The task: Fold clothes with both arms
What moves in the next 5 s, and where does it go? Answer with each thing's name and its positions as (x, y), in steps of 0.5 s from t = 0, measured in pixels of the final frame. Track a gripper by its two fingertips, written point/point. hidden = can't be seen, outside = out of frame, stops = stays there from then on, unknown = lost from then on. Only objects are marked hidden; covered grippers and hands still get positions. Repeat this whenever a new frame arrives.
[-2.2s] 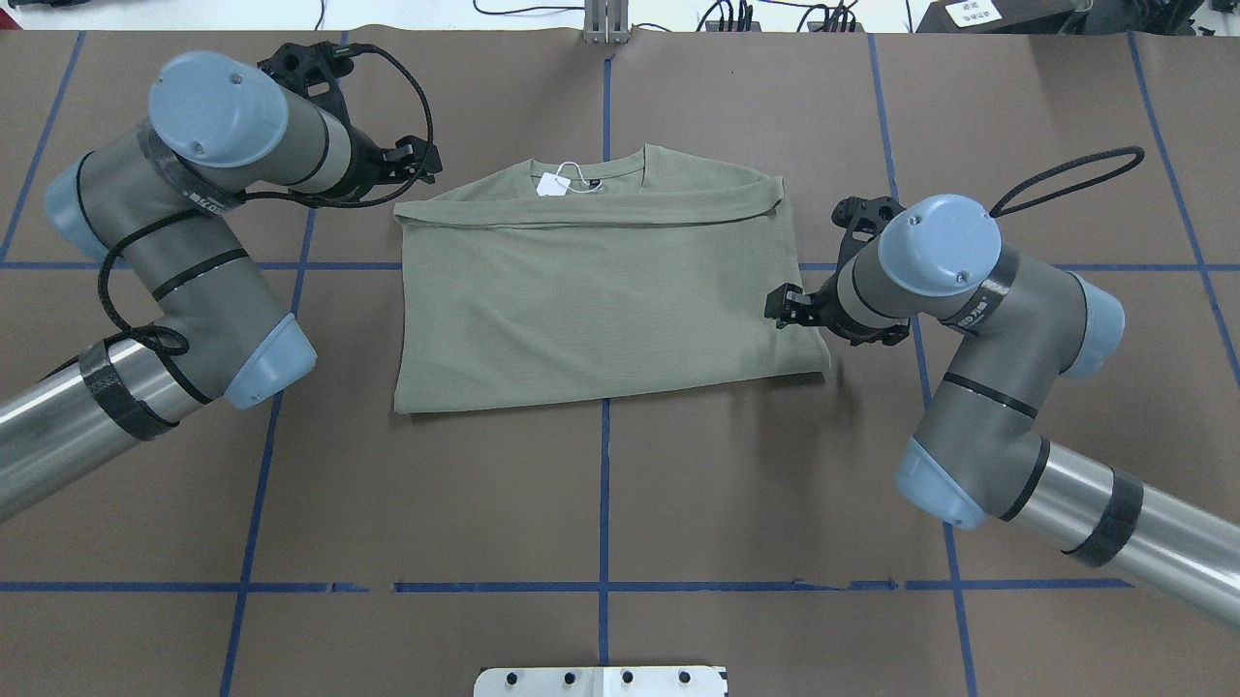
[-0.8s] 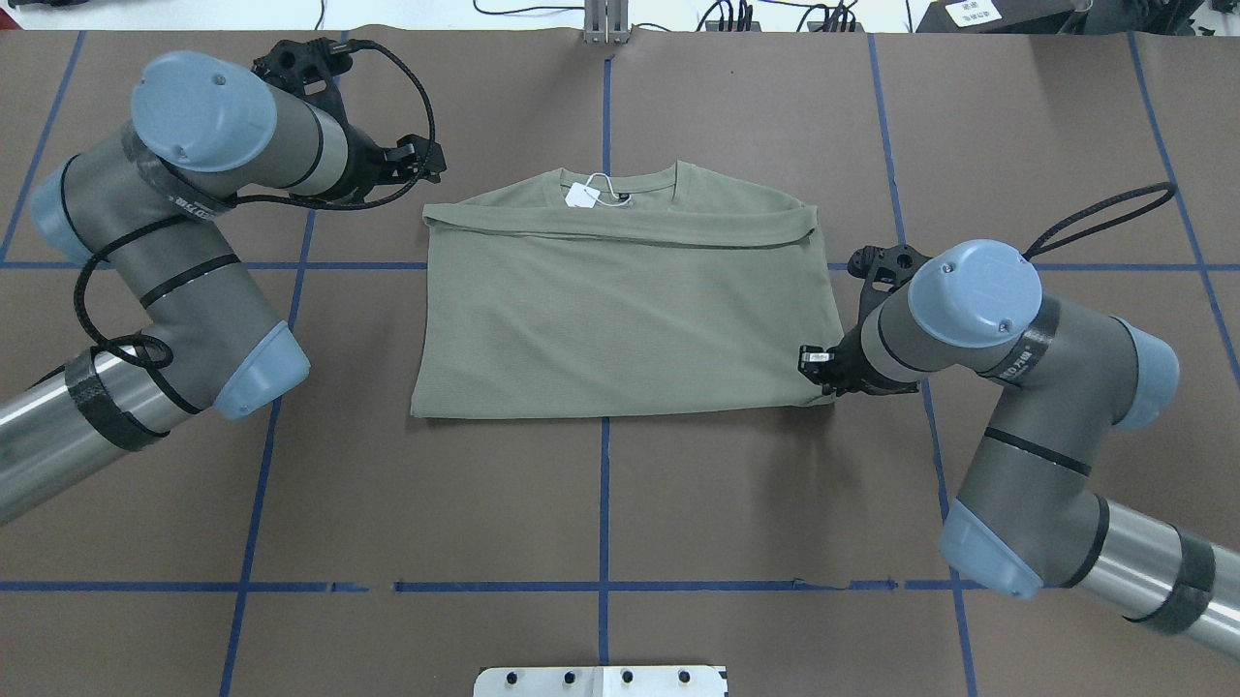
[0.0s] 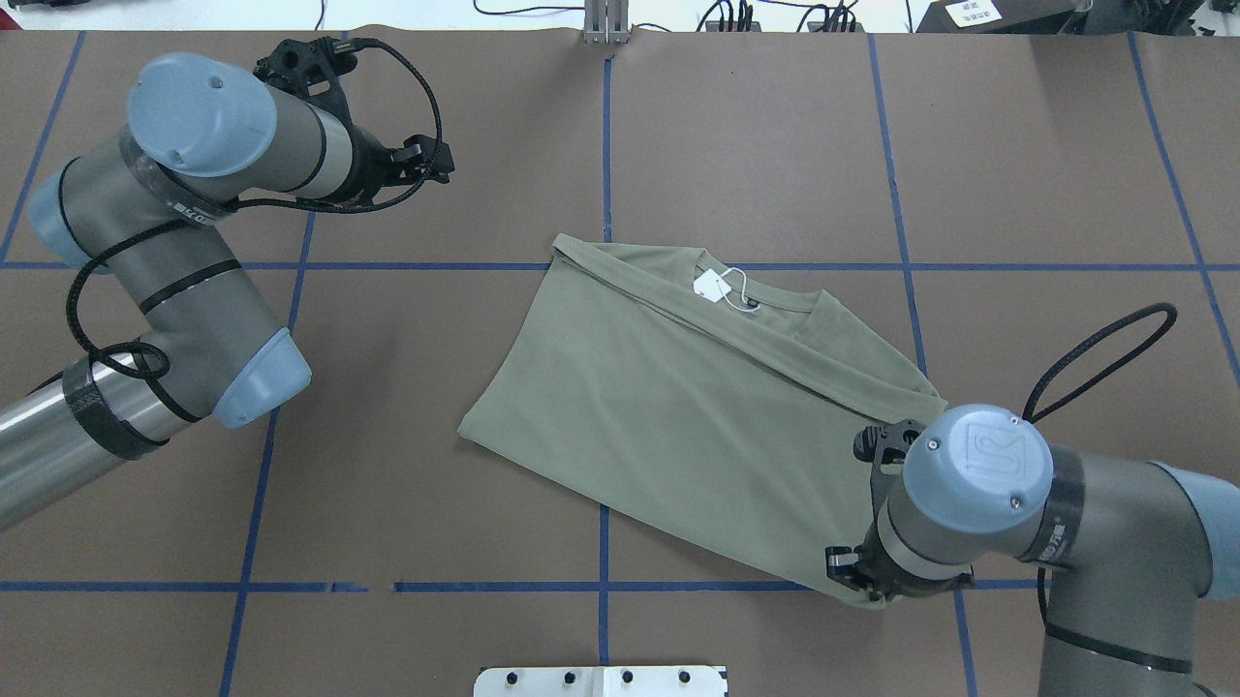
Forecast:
olive green shirt: (707, 414) (759, 496) (759, 496) (759, 496) (759, 496) (759, 496) (759, 494) (748, 485) (685, 432) (639, 368) (637, 348)
robot's left gripper: (375, 199)/(445, 179) (383, 220)/(452, 201) (451, 342)/(520, 320) (491, 468)/(559, 439) (485, 495)/(553, 466) (493, 485)/(543, 464) (520, 470)/(522, 469) (484, 380)/(487, 379) (471, 270)/(474, 269) (503, 173)/(506, 172) (539, 137)/(541, 137)
robot's right gripper: (887, 651)/(893, 651) outside (835, 557)/(923, 571) (871, 425)/(957, 438) (856, 386)/(938, 400) (855, 382)/(938, 397) (857, 378)/(940, 393) (859, 373)/(941, 388) stops

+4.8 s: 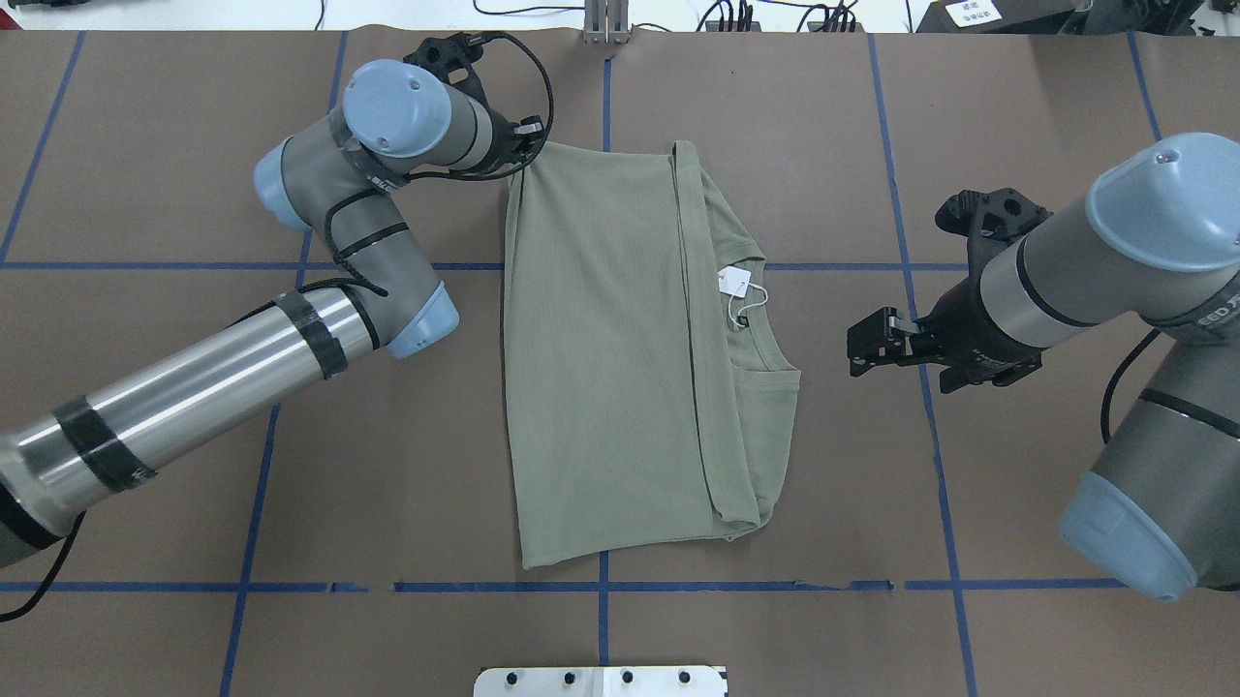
robot's left gripper: (532, 144)/(534, 143) (525, 140)/(547, 133) (445, 147)/(508, 136) (387, 173)/(455, 167) (388, 193)/(461, 186) (388, 198)/(460, 191) (389, 200)/(461, 194) (390, 200)/(462, 194) (392, 201)/(464, 194) (394, 202)/(466, 196) (403, 211)/(475, 202)
robot's right gripper: (853, 368)/(935, 383) (850, 366)/(932, 379) (797, 358)/(877, 365) (725, 390)/(804, 389) (685, 445)/(761, 437) (693, 491)/(768, 479) (698, 498)/(772, 484) (700, 503)/(773, 488) (703, 505)/(776, 489) (722, 500)/(796, 485) (762, 494)/(836, 481)

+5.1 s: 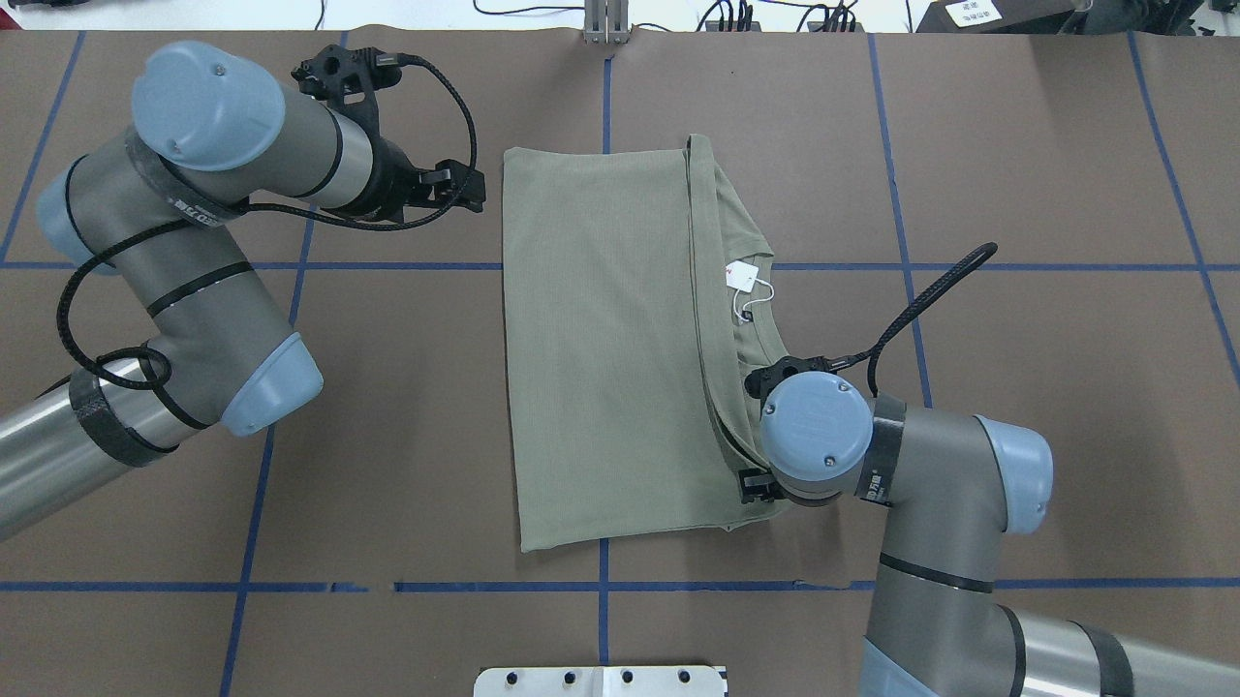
robot's right gripper: (769, 494)/(844, 480) (784, 483)/(861, 469) (722, 423)/(797, 407) (710, 382)/(781, 363) (718, 405)/(787, 385) (727, 419)/(795, 399) (735, 415)/(804, 397) (763, 398)/(832, 379) (821, 373)/(890, 351) (764, 322)/(833, 300) (699, 265)/(764, 245)

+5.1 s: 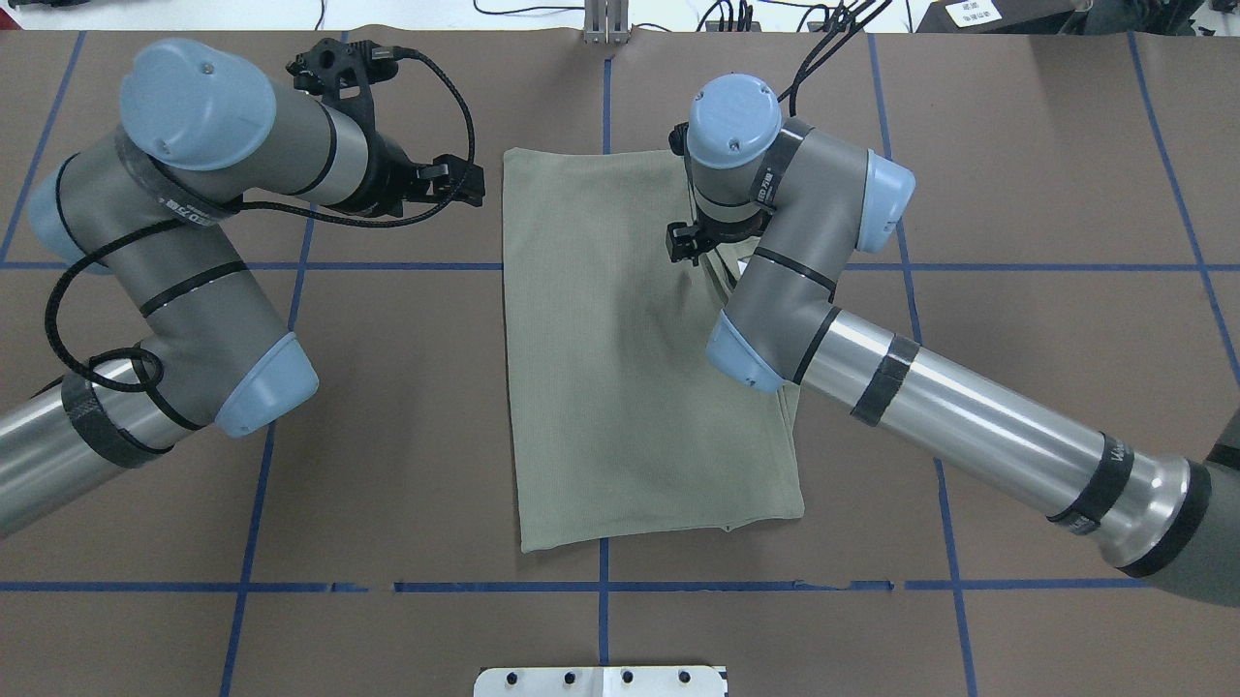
robot's left gripper: (405, 206)/(477, 197) (405, 206)/(477, 197) (405, 206)/(477, 197) (408, 204)/(481, 195) (408, 205)/(480, 196) (430, 250)/(501, 233) (479, 447)/(548, 415) (496, 564)/(563, 527) (517, 547)/(576, 514) (523, 538)/(568, 514) (542, 528)/(547, 526)
robot's right gripper: (698, 261)/(761, 241) (697, 252)/(760, 233) (707, 248)/(769, 229) (741, 236)/(803, 216) (789, 210)/(851, 193) (779, 224)/(844, 215) (833, 305)/(902, 306) (854, 365)/(926, 367) stops

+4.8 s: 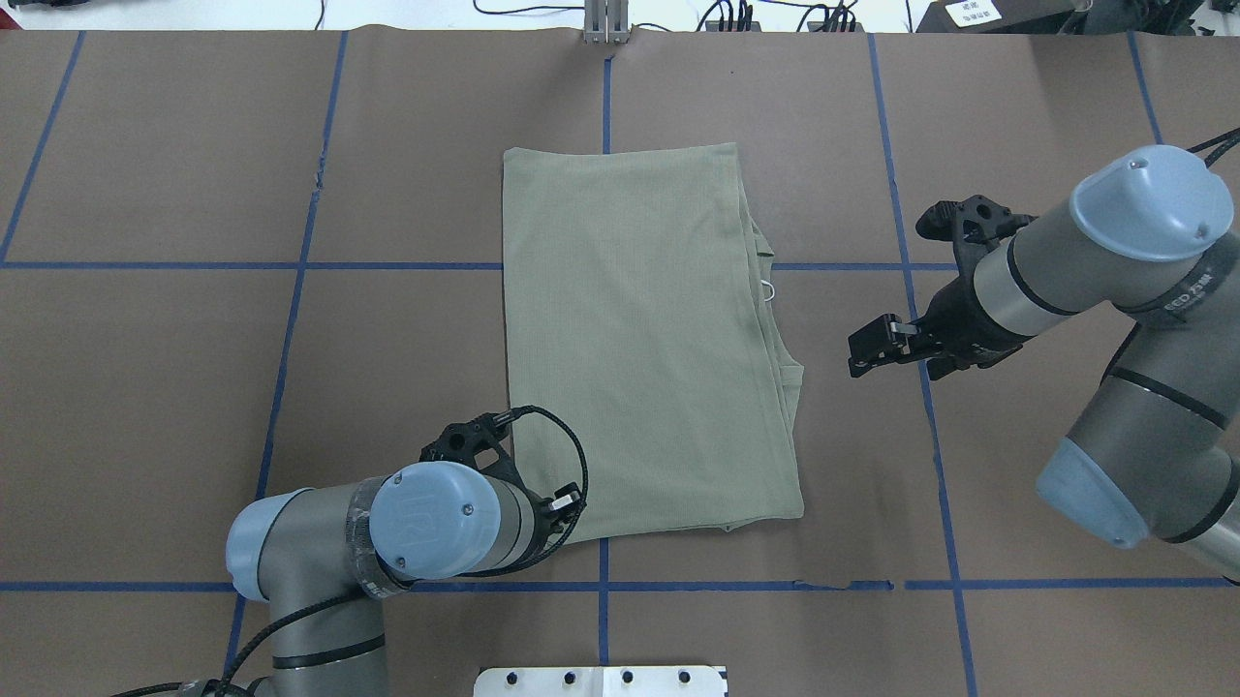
olive green shirt: (645, 347) (643, 350) (642, 355) (640, 361) (639, 364) (639, 364) (639, 364) (639, 364) (639, 366) (638, 368) (632, 385)
robot's left gripper: (532, 534)/(558, 520) (540, 531)/(543, 530) (539, 538)/(542, 537) (544, 549)/(547, 547) (546, 550)/(549, 548) (548, 550)/(551, 548) (549, 550)/(552, 548) (549, 550)/(552, 549) (550, 551)/(553, 549) (550, 550)/(553, 549) (532, 557)/(535, 556)
robot's right gripper: (854, 370)/(925, 372) (846, 375)/(918, 378) (779, 435)/(853, 448) (724, 506)/(797, 535) (703, 527)/(773, 562) (704, 515)/(773, 552) (711, 510)/(779, 546) (712, 514)/(777, 548) (731, 522)/(745, 530) (720, 511)/(724, 513) (707, 533)/(710, 535)

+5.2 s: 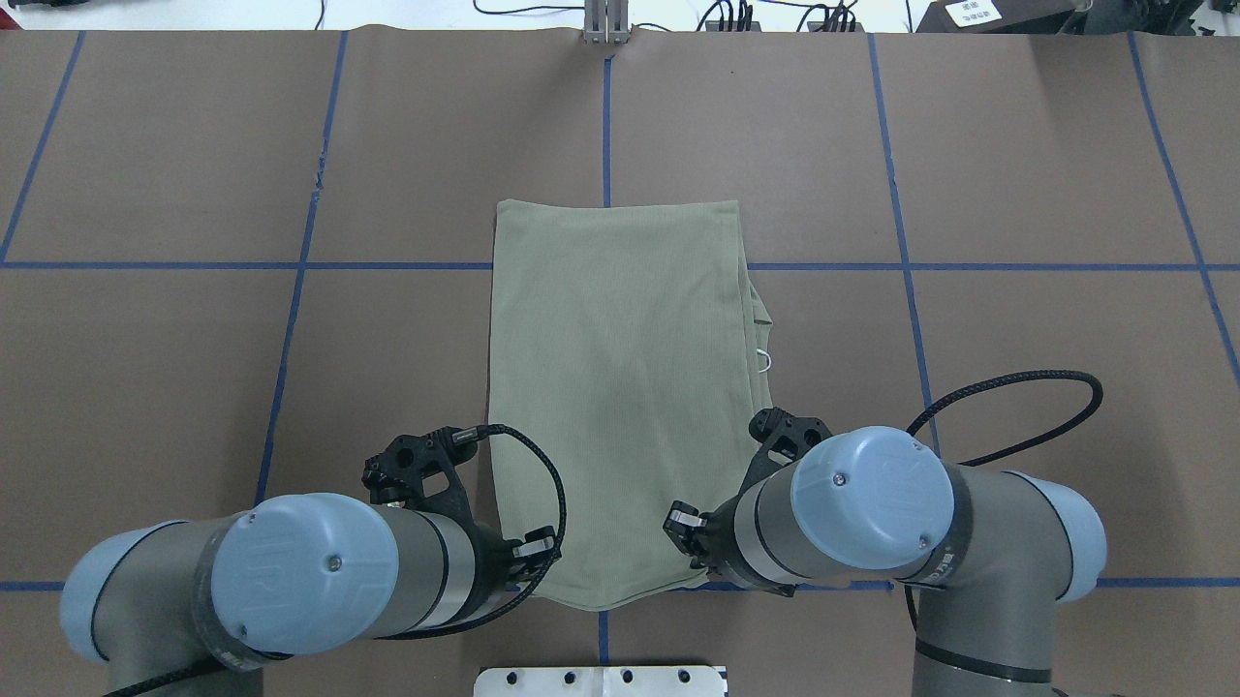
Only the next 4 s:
olive green shirt: (626, 403) (624, 406) (628, 379) (633, 349) (630, 325) (634, 316) stops
robot's left gripper: (525, 566)/(528, 565) (523, 571)/(526, 570) (526, 438)/(530, 437) (537, 311)/(540, 309) (539, 244)/(542, 242) (492, 193)/(526, 173) (420, 183)/(486, 155) (242, 145)/(318, 144) outside/(17, 98)
robot's right gripper: (699, 558)/(703, 559) (699, 545)/(702, 546) (712, 408)/(715, 410) (697, 311)/(700, 313) (692, 278)/(695, 280) (703, 219)/(727, 237) (723, 169)/(783, 205) (886, 114)/(959, 129) (1137, 114)/(1220, 98)

